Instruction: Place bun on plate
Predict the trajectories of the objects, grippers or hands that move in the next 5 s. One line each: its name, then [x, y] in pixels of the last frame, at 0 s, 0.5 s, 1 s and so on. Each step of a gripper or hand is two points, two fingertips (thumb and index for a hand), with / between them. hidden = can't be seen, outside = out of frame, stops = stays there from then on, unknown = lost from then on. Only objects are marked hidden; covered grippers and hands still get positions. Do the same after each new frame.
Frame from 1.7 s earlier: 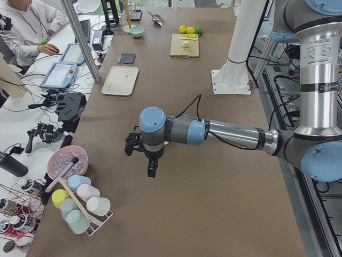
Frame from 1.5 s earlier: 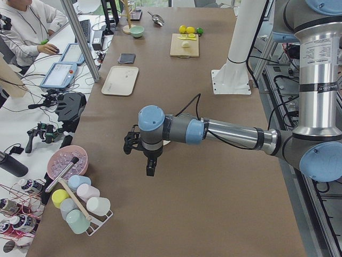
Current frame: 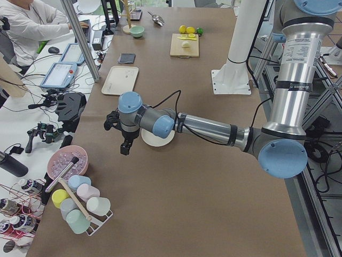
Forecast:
round cream plate: [158, 135] [158, 133] [158, 131] [158, 130] [159, 130] [160, 129] [157, 115] [155, 95] [162, 88] [168, 81] [173, 76]
hand on the left: [84, 25]/[89, 25] [73, 30]/[77, 30] [62, 34]/[64, 36] [51, 39]/[52, 41] [52, 45]/[55, 46] [53, 47]/[57, 49] stops
robot's left gripper: [127, 153]/[135, 138] [136, 151]/[142, 137] [144, 155]/[148, 141] [149, 155]/[153, 143] [153, 152]/[155, 144] [155, 147]/[155, 145] [153, 135]/[153, 135] [152, 104]/[152, 104] [161, 88]/[161, 87] [172, 85]/[172, 84] [173, 84]/[173, 82]
robot's right gripper: [163, 3]/outside [162, 11]/[161, 7] [162, 13]/[161, 8] [162, 12]/[161, 8] [162, 12]/[161, 8] [162, 12]/[161, 8] [162, 12]/[161, 8] [162, 12]/[161, 8] [162, 12]/[161, 8] [162, 14]/[162, 10] [163, 17]/[163, 13]

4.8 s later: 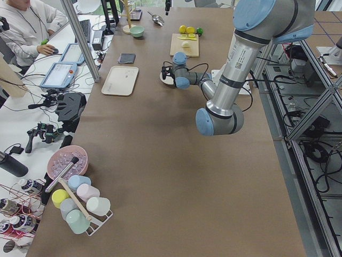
small pale bun: [185, 44] [185, 44] [185, 44] [185, 44] [185, 44] [185, 44] [185, 44] [185, 44] [185, 44] [184, 46] [179, 52]
robot's left gripper: [174, 85]/[174, 84] [165, 83]/[164, 74] [146, 89]/[146, 77] [129, 109]/[134, 97] [131, 135]/[137, 121] [133, 135]/[138, 121] [134, 136]/[139, 121] [135, 136]/[139, 121] [135, 137]/[140, 122] stops
robot's right gripper: [163, 16]/[162, 11] [164, 23]/[164, 19] [170, 35]/[170, 30] [175, 42]/[175, 36] [180, 43]/[178, 38] [181, 44]/[179, 39] [181, 45]/[179, 40] [182, 46]/[180, 41] [183, 47]/[181, 43] [182, 47]/[181, 46] [175, 53]/[174, 53]

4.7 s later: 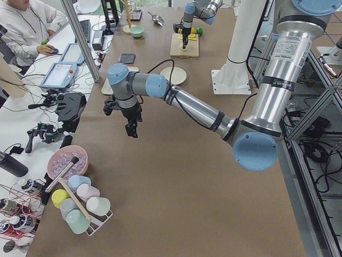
small pale bun: [184, 46] [177, 56] [170, 66] [173, 69] [175, 72] stops
robot's left gripper: [136, 137]/[140, 123] [137, 140]/[141, 125] [137, 142]/[141, 127] [138, 144]/[142, 128] [139, 145]/[142, 130] [140, 152]/[142, 136] [144, 181]/[148, 161] [152, 194]/[155, 174] [150, 193]/[153, 173] stops
robot's right gripper: [180, 49]/[179, 48] [171, 56]/[171, 55] [166, 70]/[166, 69] [169, 76]/[169, 71] [170, 75]/[170, 68] [167, 70]/[168, 63] [161, 56]/[161, 50] [152, 36]/[152, 30] [157, 13]/[156, 8] [166, 7]/[165, 2] [171, 4]/outside

